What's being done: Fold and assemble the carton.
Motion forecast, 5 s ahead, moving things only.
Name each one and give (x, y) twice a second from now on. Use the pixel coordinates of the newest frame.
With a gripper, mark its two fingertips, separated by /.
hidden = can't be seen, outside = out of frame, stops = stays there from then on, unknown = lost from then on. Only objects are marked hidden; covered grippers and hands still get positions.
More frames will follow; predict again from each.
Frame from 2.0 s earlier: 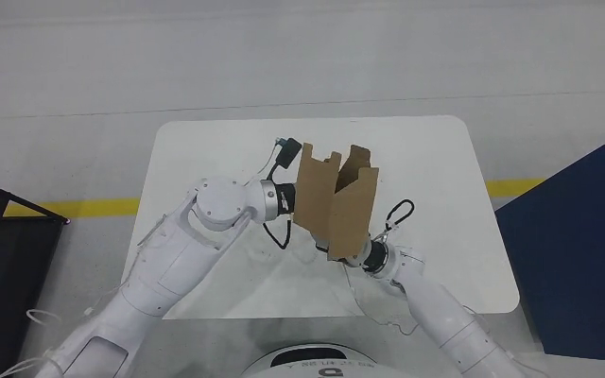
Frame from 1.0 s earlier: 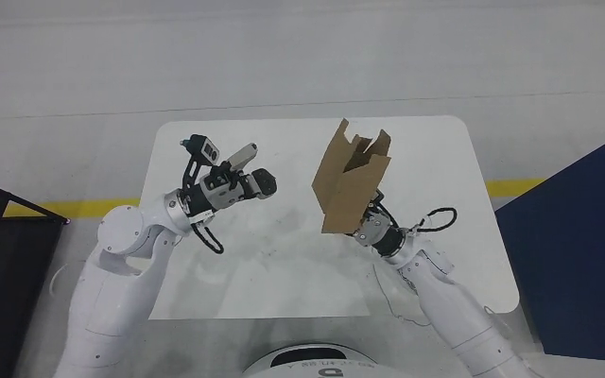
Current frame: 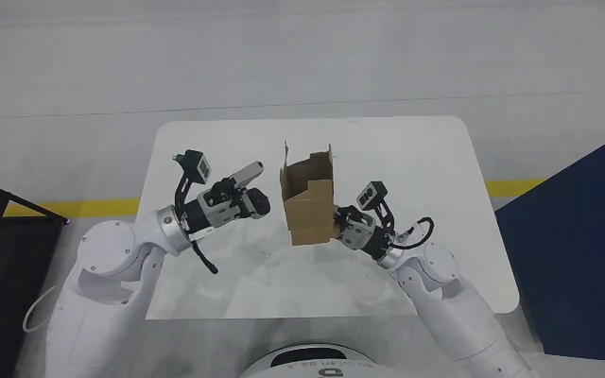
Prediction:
brown cardboard carton: (308, 198) (305, 201) (304, 203) (305, 204) (309, 209) (306, 212) (303, 215) (300, 219) (299, 222) stops
robot's left gripper: (267, 200)/(261, 165) (256, 210)/(271, 174) (266, 207)/(285, 173) (264, 208)/(284, 173) (265, 215)/(261, 181) (266, 214)/(273, 184) (268, 214)/(293, 191) (262, 214)/(290, 195) (254, 209)/(290, 198) (255, 210)/(290, 201) (252, 214)/(290, 210)
robot's right gripper: (312, 204)/(312, 205) (312, 207)/(312, 208) (309, 208)/(309, 208) (309, 208)/(309, 208) (315, 211)/(315, 212) (315, 214)/(315, 214) (310, 214)/(310, 215) (307, 216)/(307, 216) stops

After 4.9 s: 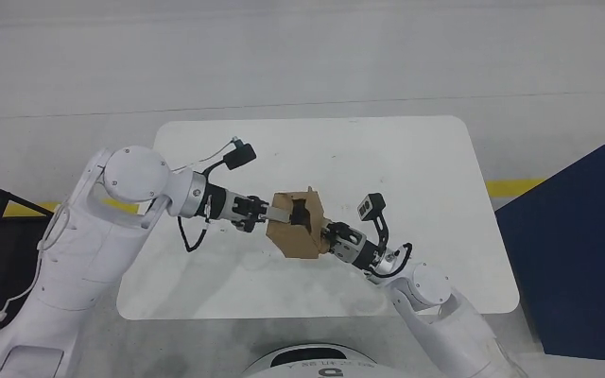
robot's left gripper: (255, 219)/(291, 218) (251, 214)/(293, 215) (240, 195)/(276, 184) (247, 202)/(288, 213) (254, 201)/(301, 228) (256, 182)/(307, 209) (251, 180)/(299, 209) (255, 178)/(301, 222) (242, 138)/(295, 189) (223, 126)/(281, 171) (242, 161)/(287, 211)

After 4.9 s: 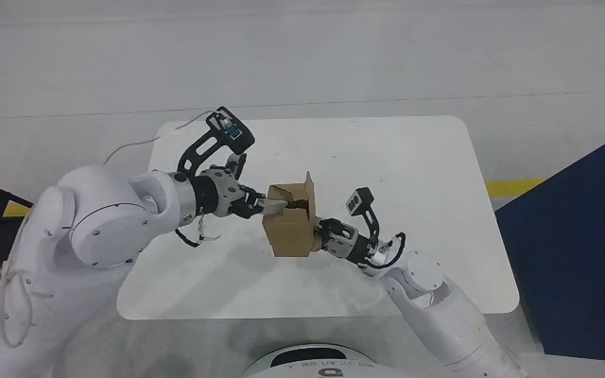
robot's left gripper: (241, 161)/(287, 209) (258, 158)/(301, 220) (272, 160)/(305, 212) (287, 175)/(295, 187) (266, 158)/(288, 182) (237, 153)/(277, 189) (239, 155)/(285, 197) (240, 156)/(287, 190) (223, 163)/(270, 174) (246, 174)/(295, 196) (245, 168)/(295, 191)

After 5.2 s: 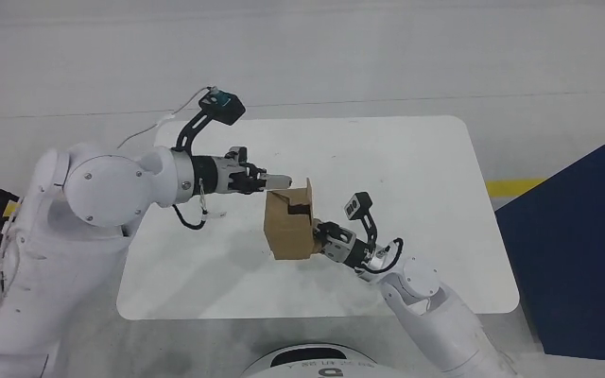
brown cardboard carton: (290, 222) (291, 225) (298, 223) (306, 218) (316, 216) (322, 215) (321, 214) (320, 214) (318, 214) (315, 214) (311, 213)
robot's left gripper: (243, 160)/(292, 185) (252, 174)/(298, 216) (260, 170)/(308, 206) (264, 159)/(307, 182) (288, 164)/(341, 195) (335, 185)/(365, 180) (327, 193)/(376, 176) (337, 195)/(367, 177) (335, 201)/(357, 191) (326, 194)/(338, 189) (306, 198)/(327, 189)
robot's right gripper: (294, 220)/(294, 220) (294, 222)/(294, 222) (304, 217)/(304, 218) (310, 211)/(310, 212) (320, 212)/(320, 213) (327, 212)/(327, 213) (325, 210)/(325, 211) stops

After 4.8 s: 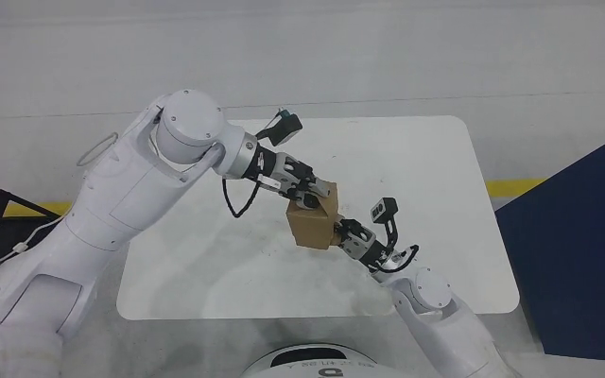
brown cardboard carton: (313, 215) (307, 212) (315, 212) (318, 213) (327, 216) (324, 217) (317, 214) (311, 212) (314, 200) (333, 196) (387, 184)
robot's left gripper: (320, 198)/(333, 192) (291, 199)/(319, 188) (285, 182)/(306, 172) (293, 160)/(324, 147) (366, 165)/(396, 156) (377, 178)/(409, 171) (359, 190)/(392, 185) (351, 190)/(378, 183) (312, 157)/(357, 137) (276, 156)/(287, 120) (265, 183)/(274, 154)
robot's right gripper: (320, 211)/(320, 212) (319, 211)/(319, 212) (321, 211)/(321, 212) (322, 211)/(322, 211) (334, 214)/(333, 215) (328, 215)/(327, 216) (327, 212)/(327, 213) (328, 210)/(328, 211) (334, 209)/(333, 210) (375, 201)/(374, 202) (408, 199)/(407, 199)

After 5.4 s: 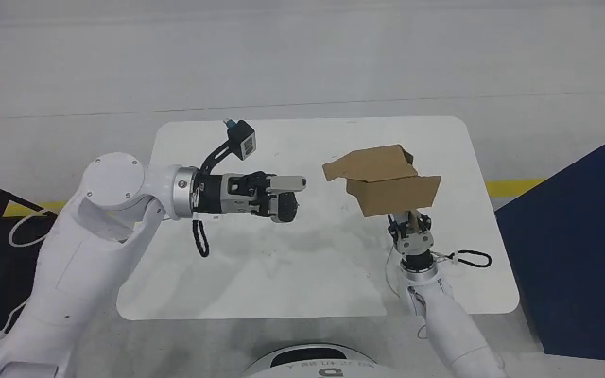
brown cardboard carton: (384, 181) (379, 189) (379, 202) (378, 216) (372, 224) (357, 224) (343, 224) (332, 225) (327, 227) stops
robot's left gripper: (295, 207)/(303, 182) (339, 169)/(353, 132) (396, 149)/(414, 132) (373, 150)/(419, 108) (348, 179)/(381, 158) (313, 171)/(319, 148) (312, 171)/(317, 148) (315, 206)/(309, 167) (339, 204)/(351, 165) (339, 212)/(360, 174) (340, 217)/(366, 185)
robot's right gripper: (403, 196)/(402, 196) (390, 207)/(389, 208) (375, 221)/(374, 221) (358, 225)/(357, 226) (359, 223)/(358, 223) (333, 224)/(332, 224) (329, 222)/(329, 223) (352, 216)/(352, 217) (336, 221)/(336, 221) stops

